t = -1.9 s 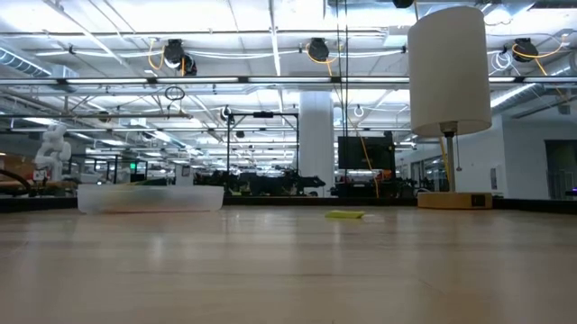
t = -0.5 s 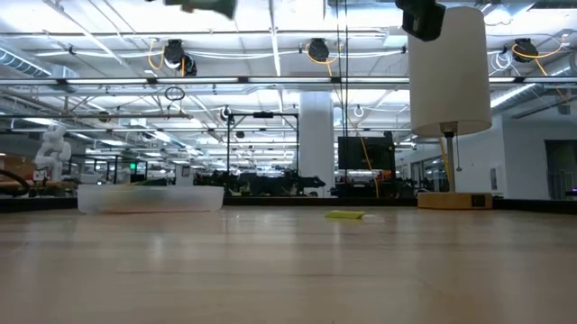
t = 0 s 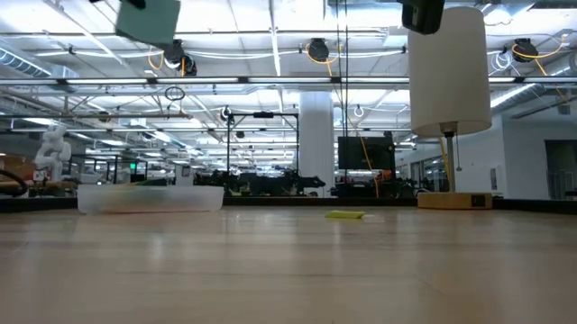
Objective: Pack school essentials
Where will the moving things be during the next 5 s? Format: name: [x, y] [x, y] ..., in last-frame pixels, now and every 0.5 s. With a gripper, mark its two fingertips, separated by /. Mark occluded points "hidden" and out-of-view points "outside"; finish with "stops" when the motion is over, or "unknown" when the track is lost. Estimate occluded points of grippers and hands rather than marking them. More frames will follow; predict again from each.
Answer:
light blue sticky note pad: [148, 20] [191, 95] [194, 144] [195, 169] [193, 173] [194, 172] [191, 177] [188, 183] [184, 189] [181, 195] [180, 198]
robot's left gripper: [143, 11]/[143, 9] [186, 83]/[187, 82] [195, 139]/[195, 139] [196, 159]/[197, 158] [188, 166]/[190, 164] [192, 161]/[193, 160] [184, 168]/[188, 166] [175, 173]/[185, 169] [181, 155]/[192, 151] [184, 191]/[185, 191] [191, 159]/[192, 159]
robot's right gripper: outside outside outside outside stops

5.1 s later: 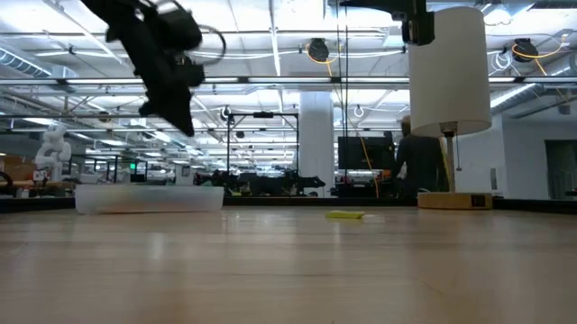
yellow eraser: [344, 214] [344, 214] [344, 214] [344, 214] [344, 214] [344, 214] [344, 214] [344, 214] [344, 215] [347, 155] [350, 80]
robot's left gripper: [191, 141]/[192, 140] [190, 61]/[191, 59] [198, 23]/[199, 18] [257, 19]/[259, 14] [261, 25]/[263, 21] [261, 26]/[263, 21] [261, 24]/[263, 19] [258, 29]/[260, 25] [257, 31]/[259, 27] [259, 28]/[261, 23] [271, 10]/outside
robot's right gripper: outside/[342, 4] [337, 31]/[349, 67] [367, 114]/[370, 127] [369, 165]/[370, 170] [354, 189]/[359, 193] [351, 206]/[355, 209] [349, 216]/[354, 217] [350, 217]/[354, 217] [349, 213]/[351, 214] [334, 136]/[334, 141] [358, 11]/[353, 26]

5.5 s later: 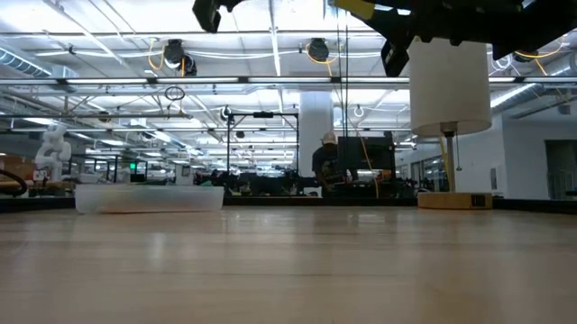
yellow eraser: [353, 5] [354, 14] [355, 24] [355, 34] [354, 41] [353, 47] [351, 50] [352, 50] [351, 51] stops
robot's left gripper: outside [312, 4]/outside [324, 47]/[334, 20] [328, 56]/[337, 29] [335, 60]/[343, 33] [336, 64]/[345, 35] [340, 63]/[345, 45] [342, 56]/[346, 44] [342, 56]/[346, 43] [342, 58]/[345, 46] [343, 54]/[344, 50]
robot's right gripper: outside/[353, 10] [357, 4]/[353, 16] [358, 18]/[354, 30] [357, 27]/[354, 37] [356, 35]/[353, 45] [356, 40]/[353, 49] [354, 44]/[352, 53] [354, 44]/[352, 52] [353, 46]/[351, 54] [353, 46]/[351, 54] [353, 38]/[349, 53]

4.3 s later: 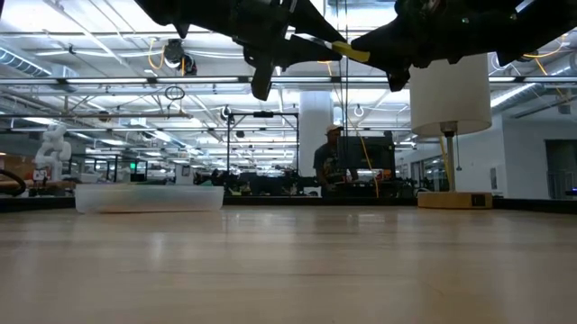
yellow eraser: [351, 52] [351, 54] [347, 54] [258, 55] [200, 95] [177, 145] [164, 174] [159, 192] [159, 200] stops
robot's left gripper: [342, 57]/[346, 44] [343, 53]/[344, 50] [340, 54]/[341, 51] [258, 50]/[258, 49] [193, 86]/[194, 85] [177, 145]/[179, 143] [164, 170]/[167, 168] [144, 181]/[163, 169] [176, 131]/[192, 116] [214, 35]/[220, 24] outside
robot's right gripper: [353, 46]/[351, 54] [353, 47]/[351, 55] [355, 8]/[347, 44] outside/[375, 18] outside/[383, 20] [389, 2]/[383, 30] [388, 5]/[383, 31] [388, 4]/[383, 31] [388, 4]/[383, 31] [388, 5]/[383, 30] [387, 5]/[384, 17]

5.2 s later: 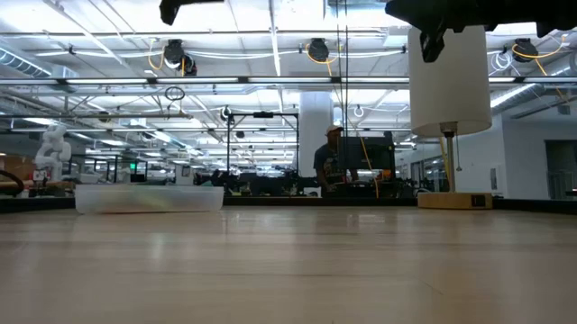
robot's left gripper: outside [225, 12]/[225, 10] [213, 66]/[213, 65] [206, 77]/[206, 77] [188, 78]/[188, 78] [187, 75]/[187, 75] [187, 74]/[186, 74] [185, 71]/[185, 71] [161, 66]/[161, 66] [146, 70]/[146, 70] [133, 66]/[133, 66]
robot's right gripper: [386, 7]/[386, 8] outside [396, 18]/[396, 18] [400, 51]/[400, 51] [419, 79]/[419, 79] [434, 77]/[434, 77] [458, 83]/[458, 83] [452, 101]/[452, 101] [448, 87]/[448, 87] stops

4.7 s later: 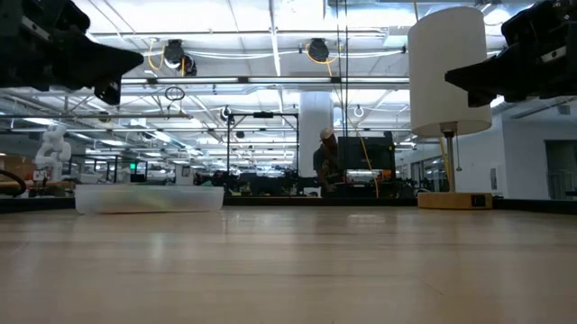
robot's left gripper: [142, 61]/[142, 61] [132, 75]/[132, 75] stops

